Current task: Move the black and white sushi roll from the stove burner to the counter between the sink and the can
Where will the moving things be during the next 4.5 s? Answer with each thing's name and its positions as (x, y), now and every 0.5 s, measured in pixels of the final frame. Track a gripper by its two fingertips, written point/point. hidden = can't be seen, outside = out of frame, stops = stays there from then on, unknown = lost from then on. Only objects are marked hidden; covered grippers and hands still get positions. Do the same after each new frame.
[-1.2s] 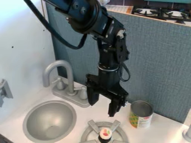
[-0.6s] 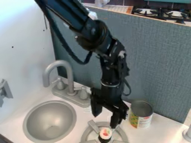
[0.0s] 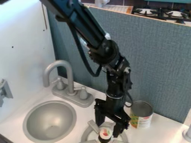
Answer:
black and white sushi roll: (105, 136) (106, 136) (107, 137) (103, 120) (98, 104) (94, 106) (94, 111) (95, 110) stops
black robot gripper: (99, 126)/(115, 137) (96, 131)/(113, 141) (97, 139)/(115, 142) (94, 123)/(106, 127) (89, 107)/(100, 111) (86, 109)/(97, 113) (87, 114)/(96, 118) (86, 112)/(97, 117) (82, 110)/(99, 116) (81, 104)/(100, 111)

